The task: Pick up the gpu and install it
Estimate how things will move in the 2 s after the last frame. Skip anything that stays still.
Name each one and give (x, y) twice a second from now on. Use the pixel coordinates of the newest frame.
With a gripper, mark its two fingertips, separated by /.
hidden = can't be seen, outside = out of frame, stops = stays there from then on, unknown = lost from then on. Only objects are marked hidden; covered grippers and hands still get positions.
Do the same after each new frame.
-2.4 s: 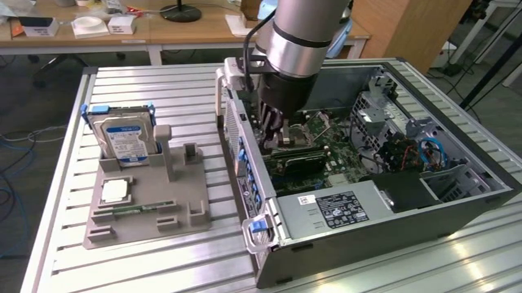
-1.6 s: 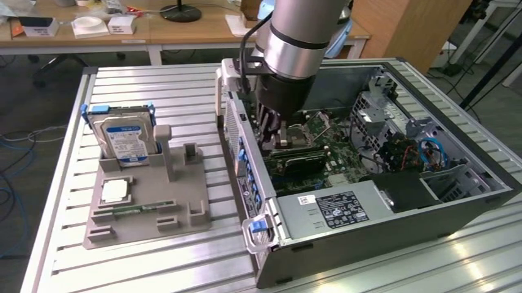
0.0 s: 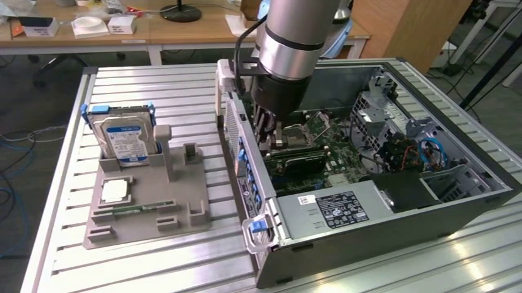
gripper: (259, 155)/(259, 155) (259, 155)/(259, 155) (264, 152)/(264, 152) (273, 149)/(273, 150) (276, 149)/(276, 149)

